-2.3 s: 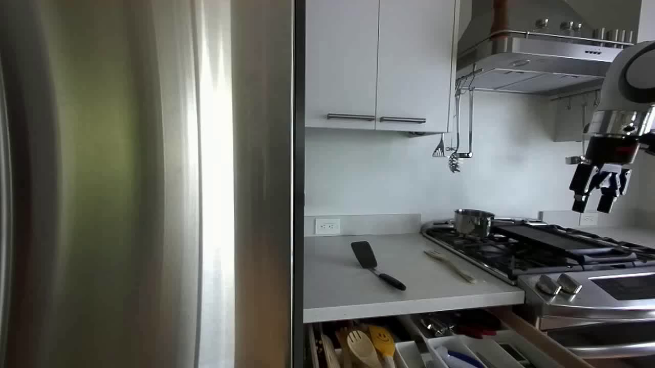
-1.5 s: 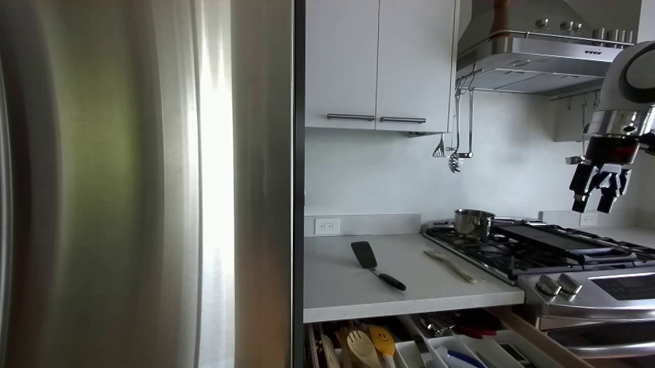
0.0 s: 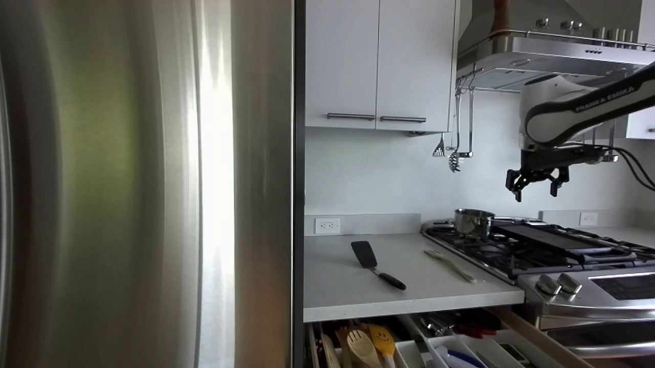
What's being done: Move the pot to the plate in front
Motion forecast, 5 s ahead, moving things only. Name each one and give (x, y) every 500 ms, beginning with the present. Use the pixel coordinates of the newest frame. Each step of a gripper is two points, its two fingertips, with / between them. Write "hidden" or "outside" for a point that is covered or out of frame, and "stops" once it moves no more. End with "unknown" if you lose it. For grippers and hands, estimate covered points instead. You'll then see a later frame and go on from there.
gripper: (552, 195)/(520, 201) (544, 194)/(517, 206) (541, 192)/(517, 207) (539, 186)/(518, 204) (523, 193)/(507, 212) (515, 206)/(501, 224) (509, 210)/(497, 228) (507, 209)/(498, 227) (505, 205)/(498, 225) (506, 207)/(502, 223) (506, 210)/(504, 222)

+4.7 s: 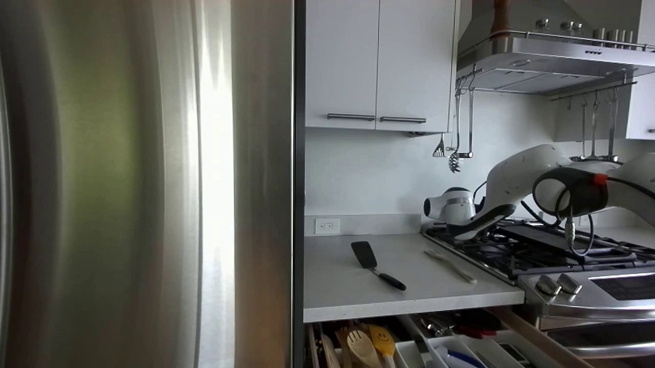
stainless steel pot: hidden hidden hidden hidden hidden hidden hidden hidden (493, 208) (520, 207) (529, 210)
gripper: (507, 208)/(503, 223) (506, 210)/(503, 222) (505, 209)/(503, 222) (503, 211)/(503, 220) (503, 216)/(503, 219) (502, 215)/(501, 216) (498, 209)/(498, 210) (507, 202)/(507, 204) (521, 197)/(521, 199) (550, 201)/(549, 203) (553, 201)/(552, 203)

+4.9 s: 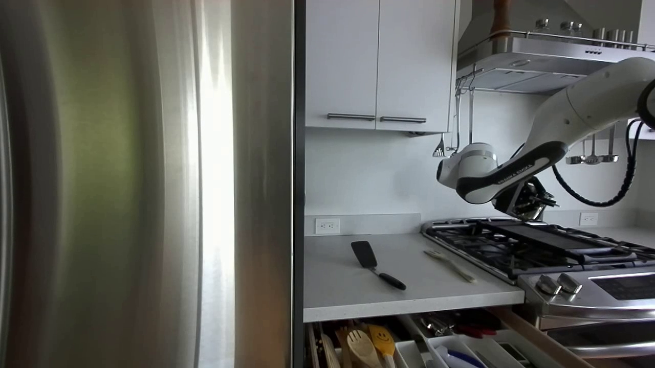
stainless steel pot: (526, 208) (537, 218) (536, 228) (534, 236) (529, 238) (523, 239) (520, 239) stops
gripper: (553, 201)/(552, 203) (559, 209)/(559, 211) (559, 222)/(559, 224) (553, 229)/(553, 231) (549, 234)/(548, 236) (543, 236)/(543, 238) (540, 238)/(539, 240) (539, 237)/(539, 240) (539, 224)/(538, 240) (527, 220)/(527, 247) (511, 216)/(506, 242)

